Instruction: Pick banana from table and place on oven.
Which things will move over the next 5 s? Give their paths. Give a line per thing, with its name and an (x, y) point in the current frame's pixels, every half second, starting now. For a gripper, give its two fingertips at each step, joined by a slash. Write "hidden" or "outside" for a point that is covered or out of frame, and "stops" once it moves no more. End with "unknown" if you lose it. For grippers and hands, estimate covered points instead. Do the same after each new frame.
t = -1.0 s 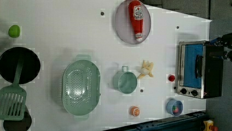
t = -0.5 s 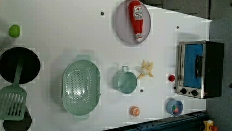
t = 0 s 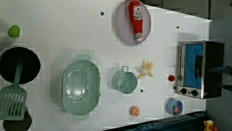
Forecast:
peeled toy banana: (146, 70) (146, 70) (146, 70) (146, 70) (146, 71) (147, 67) (163, 68) (194, 66) (208, 67) (216, 69) (216, 70)
black robot gripper: (209, 69)/(218, 85) (170, 67)/(179, 80) (158, 68)/(167, 79) (145, 69)/(155, 79) (144, 69)/(152, 76) (147, 66)/(150, 68) (163, 65)/(166, 68) (197, 62)/(201, 66) (211, 64)/(214, 67) (220, 64)/(224, 69) (221, 64)/(227, 73)

